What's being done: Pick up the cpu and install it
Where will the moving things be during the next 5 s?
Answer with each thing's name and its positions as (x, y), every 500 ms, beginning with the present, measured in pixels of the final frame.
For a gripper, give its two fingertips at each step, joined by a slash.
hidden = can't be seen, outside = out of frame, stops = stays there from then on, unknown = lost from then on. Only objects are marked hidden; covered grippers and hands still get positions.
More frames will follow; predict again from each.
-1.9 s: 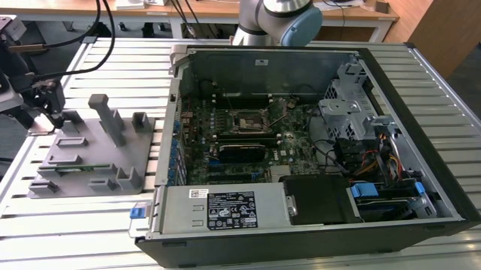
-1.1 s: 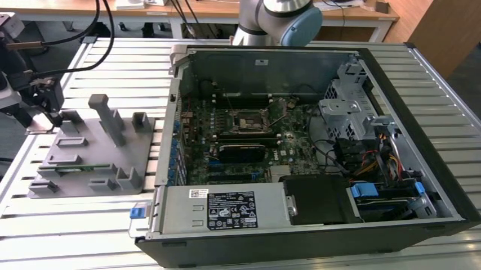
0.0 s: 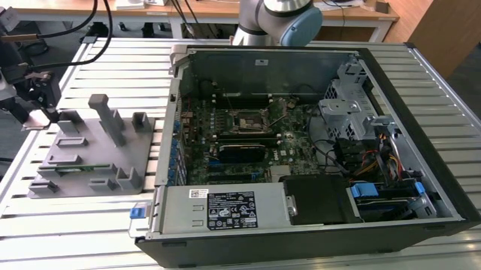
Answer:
silver square CPU: (37, 119) (34, 117) (32, 114) (29, 112) (27, 110) (26, 108) (25, 107) (24, 106) (23, 104) (20, 101) (17, 98)
gripper: (57, 125)/(32, 126) (55, 122)/(30, 123) (53, 120)/(28, 121) (51, 117)/(26, 118) (49, 115)/(23, 116) (49, 113)/(22, 114) (48, 113)/(22, 114) (48, 112)/(22, 113) (46, 110)/(20, 111) (44, 107)/(17, 108) (42, 104)/(15, 105)

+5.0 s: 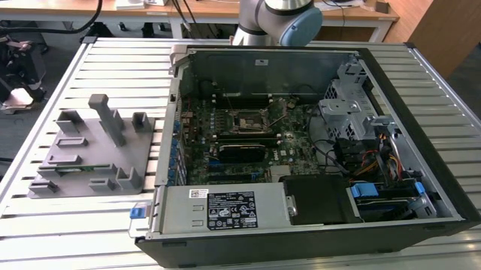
silver square CPU: (17, 98) (15, 95) (13, 92) (10, 88) (7, 84) (4, 80) (1, 75) (1, 74) (1, 73) (3, 72) (8, 72)
gripper: (42, 104)/(15, 105) (40, 101)/(12, 102) (37, 98)/(9, 99) (35, 95)/(7, 96) (32, 92)/(4, 92) (30, 88)/(1, 89) (26, 83)/outside (23, 79)/outside (23, 80)/outside (27, 80)/outside (32, 80)/(2, 80)

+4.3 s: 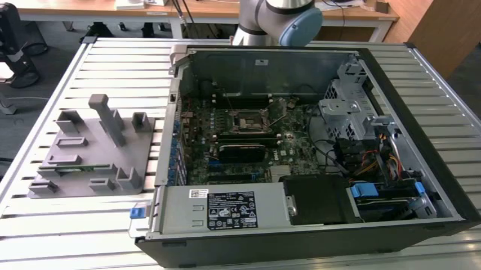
silver square CPU: (1, 72) (6, 72) (11, 72) (16, 73) (22, 73) (28, 73) (34, 73) (39, 73) (45, 74) (50, 74) (55, 74)
gripper: (25, 80)/outside (30, 80)/outside (35, 80)/(5, 80) (42, 80)/(12, 80) (48, 80)/(18, 81) (54, 80)/(24, 81) (59, 80)/(29, 81) (64, 80)/(35, 81) (69, 80)/(40, 81) (74, 81)/(45, 81) (79, 81)/(50, 81)

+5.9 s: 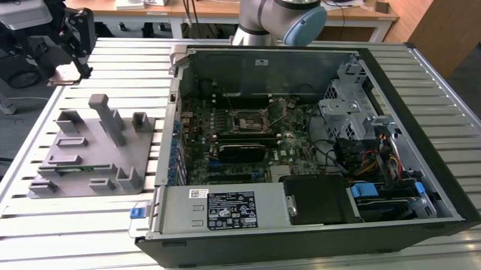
silver square CPU: (65, 74) (69, 74) (74, 75) (79, 75) (84, 75) (88, 75) (93, 75) (98, 76) (102, 76) (107, 76) (111, 76)
gripper: (87, 81)/(59, 82) (92, 81)/(63, 82) (96, 81)/(68, 82) (101, 81)/(72, 82) (105, 81)/(77, 82) (109, 82)/(81, 82) (114, 82)/(86, 82) (118, 82)/(90, 83) (123, 82)/(95, 83) (127, 82)/(99, 83) (131, 82)/(103, 83)

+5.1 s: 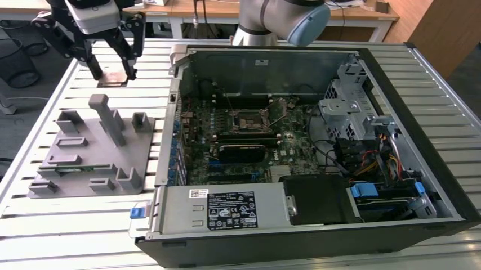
silver square CPU: (112, 76) (117, 76) (122, 77) (127, 77) (132, 77) (138, 77) (144, 77) (149, 78) (154, 78) (159, 78) (163, 78)
gripper: (132, 82)/(104, 83) (136, 82)/(108, 83) (140, 82)/(112, 83) (145, 83)/(117, 83) (150, 83)/(122, 83) (155, 83)/(128, 84) (161, 83)/(134, 84) (166, 83)/(139, 84) (171, 84)/(145, 84) (175, 84)/(149, 85) (179, 84)/(152, 85)

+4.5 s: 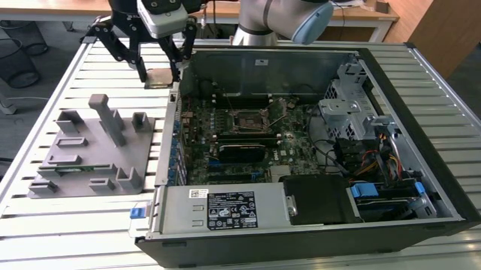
silver square CPU: (159, 78) (163, 78) (167, 78) (172, 79) (176, 79) (181, 79) (186, 79) (192, 79) (197, 79) (202, 80) (207, 80)
gripper: (175, 84)/(149, 85) (179, 84)/(152, 85) (183, 84)/(157, 85) (188, 84)/(161, 85) (192, 85)/(165, 85) (196, 85)/(170, 85) (201, 85)/(175, 86) (207, 85)/(181, 86) (212, 85)/(186, 86) (216, 85)/(191, 86) (221, 86)/(195, 86)

